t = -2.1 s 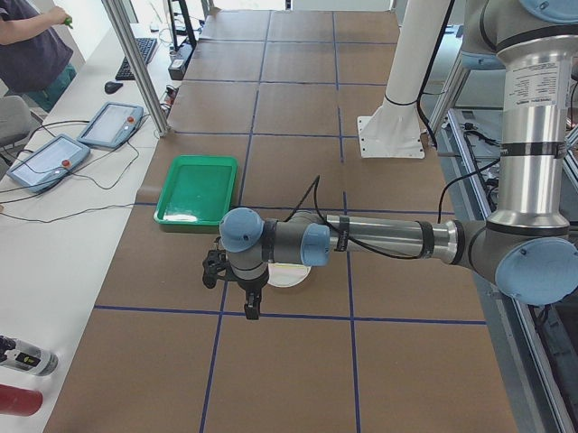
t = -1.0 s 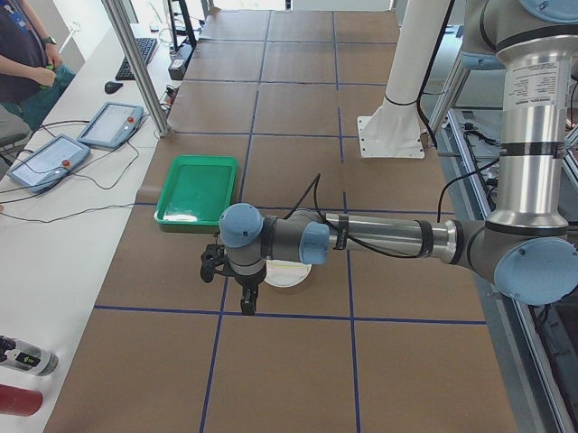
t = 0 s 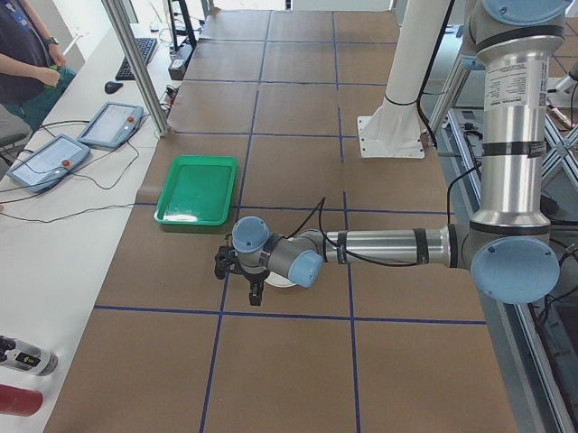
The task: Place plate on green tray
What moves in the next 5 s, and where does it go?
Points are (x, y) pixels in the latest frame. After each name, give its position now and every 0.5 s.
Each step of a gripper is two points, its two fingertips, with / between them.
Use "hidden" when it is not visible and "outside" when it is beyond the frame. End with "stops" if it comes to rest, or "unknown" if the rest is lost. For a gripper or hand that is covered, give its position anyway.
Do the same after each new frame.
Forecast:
white round plate: (285, 262) (285, 262) (285, 262) (285, 262) (285, 262) (285, 262) (290, 250) (292, 234) (256, 210) (231, 200) (206, 191)
black robot gripper: (255, 305)/(256, 300) (264, 305)/(265, 299) (269, 302)/(270, 296) (271, 300)/(273, 293) (272, 298)/(274, 292) (273, 296)/(275, 290) (278, 280)/(279, 275) (280, 258)/(280, 255) (243, 235)/(243, 231) (219, 222)/(219, 219) (197, 211)/(197, 207)

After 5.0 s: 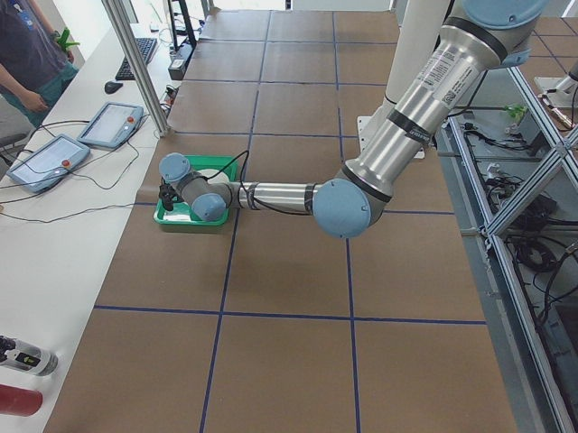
black robot gripper: (197, 211)/(197, 207) (193, 207)/(193, 203) (193, 207)/(193, 203) (193, 208)/(193, 204) (194, 208)/(195, 203) (196, 208)/(196, 202) (185, 207)/(187, 201) (201, 246)/(203, 240) (219, 289)/(221, 283) (237, 331)/(239, 325) (244, 338)/(246, 331)

